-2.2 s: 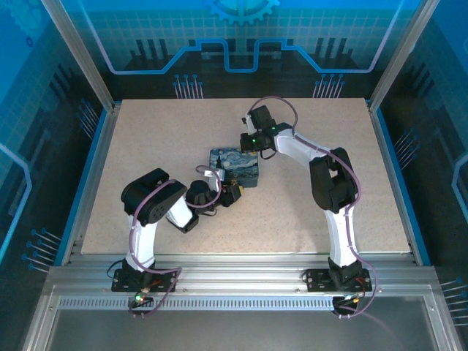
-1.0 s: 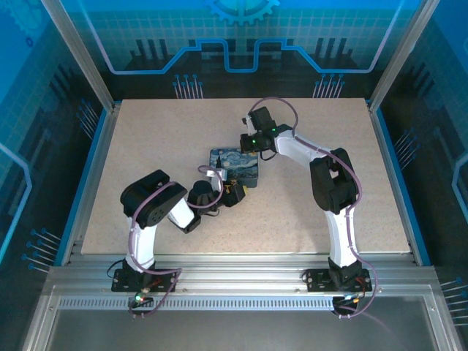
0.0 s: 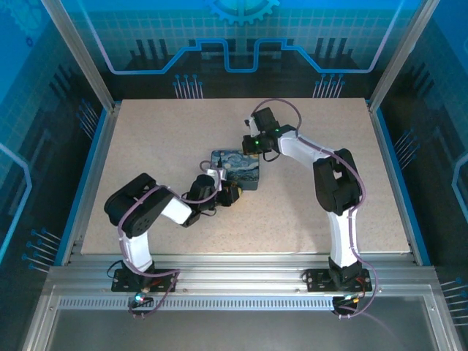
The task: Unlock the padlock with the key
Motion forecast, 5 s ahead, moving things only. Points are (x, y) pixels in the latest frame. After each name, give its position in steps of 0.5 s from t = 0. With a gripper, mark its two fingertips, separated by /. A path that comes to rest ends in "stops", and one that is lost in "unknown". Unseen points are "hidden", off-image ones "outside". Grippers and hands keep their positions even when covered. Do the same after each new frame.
Starry Night tin box: (235, 170) (237, 171) (240, 172) (247, 166) (250, 164) (251, 165) (250, 165) (249, 165) (250, 163) (249, 160) (247, 160)
robot's left gripper: (238, 191)/(239, 191) (237, 193)/(238, 193) (238, 193)/(239, 193) (246, 187)/(247, 186) (251, 184)/(252, 183) (249, 185)/(250, 185) (244, 186)/(247, 186) (245, 183)/(249, 182) (245, 182)/(252, 181) (249, 179)/(256, 180) (250, 180)/(255, 181)
robot's right gripper: (245, 148)/(245, 148) (262, 149)/(263, 149) (272, 159)/(272, 159) (273, 174)/(274, 174) (271, 190)/(272, 190) (271, 188)/(271, 188) (283, 180)/(283, 180) (279, 169)/(280, 169) (277, 167)/(277, 167) (275, 164)/(275, 164) (273, 165)/(273, 165)

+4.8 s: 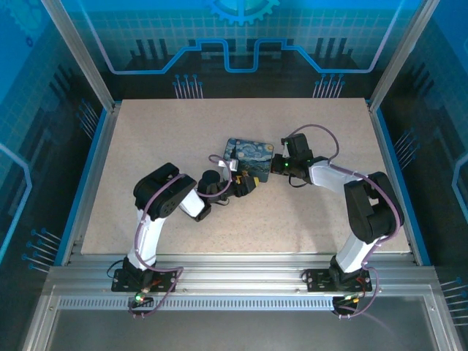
small brass padlock: hidden hidden hidden hidden hidden (249, 179) (253, 177) (254, 172) stops
small metal key: hidden hidden hidden hidden hidden (277, 179) (271, 184) (266, 185) (260, 186) (257, 183) (256, 180)
robot's left gripper: (251, 179)/(257, 180) (246, 182)/(249, 182) (245, 182)/(247, 182) (245, 182)/(246, 182) (244, 182)/(245, 182) (251, 181)/(252, 181) (251, 179)/(252, 179) (253, 176)/(253, 175) stops
robot's right gripper: (273, 165)/(274, 165) (272, 166)/(272, 166) (272, 166)/(272, 166) (272, 166)/(272, 166) (276, 172)/(277, 172) (279, 179)/(279, 179) (274, 184)/(274, 184) (269, 185)/(270, 185) (262, 187)/(263, 187) (259, 183)/(259, 183) (259, 182)/(260, 182)

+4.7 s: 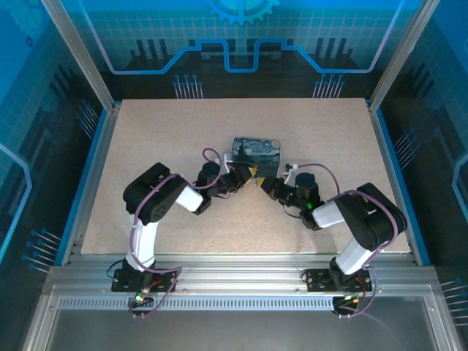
small metal key: (257, 181) (256, 180) (256, 179) (255, 179) (255, 177) (254, 176) (253, 175) stops
robot's right gripper: (259, 181)/(259, 182) (259, 183)/(259, 183) (259, 182)/(259, 182) (258, 181)/(258, 182) (258, 180)/(258, 180) (256, 179)/(256, 179) (256, 177)/(256, 178) (255, 175)/(255, 175) (253, 174)/(253, 174) (253, 173)/(253, 173) (253, 175)/(254, 178)

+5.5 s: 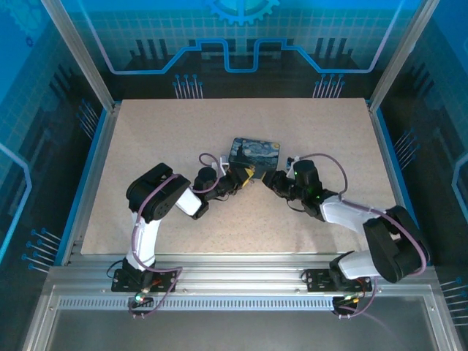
robot's right gripper: (263, 177)/(267, 181) (256, 182)/(265, 182) (252, 183)/(260, 181) (250, 182)/(259, 179) (251, 186)/(259, 183) (249, 186)/(258, 183) (250, 184)/(258, 181) stops

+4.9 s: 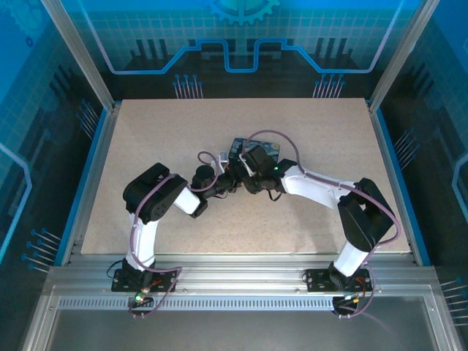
robot's left gripper: (251, 172)/(252, 171) (251, 171)/(251, 170) (250, 176)/(250, 175) (252, 177)/(252, 176) (250, 178)/(251, 177) (251, 177)/(252, 176) (251, 177)/(251, 176) (251, 175)/(251, 174) (248, 181)/(249, 179) (239, 189)/(241, 186) (227, 183)/(230, 178)
robot's right gripper: (249, 183)/(255, 179) (251, 180)/(253, 179) (246, 187)/(253, 185) (248, 184)/(257, 181) (247, 184)/(255, 180) (250, 188)/(258, 183) (249, 187)/(257, 182) (252, 183)/(252, 183) (250, 188)/(251, 188) (252, 195)/(253, 195) (254, 195)/(255, 195)

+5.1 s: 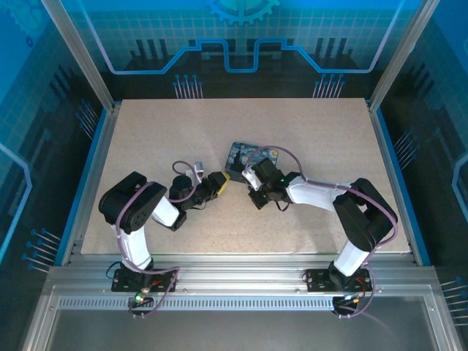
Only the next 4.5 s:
robot's left gripper: (226, 181)/(228, 176) (220, 165)/(229, 160) (221, 169)/(231, 164) (225, 167)/(234, 163) (225, 169)/(235, 165) (225, 169)/(235, 164) (218, 171)/(228, 166) (215, 179)/(227, 176) (208, 186)/(227, 181) (207, 188)/(226, 183)
robot's right gripper: (255, 195)/(255, 195) (256, 196)/(256, 195) (254, 193)/(255, 193) (255, 192)/(255, 192) (251, 192)/(251, 192) (249, 190)/(250, 189) (252, 182)/(252, 182) (270, 174)/(270, 174) (314, 173)/(315, 173) (316, 182)/(317, 182)

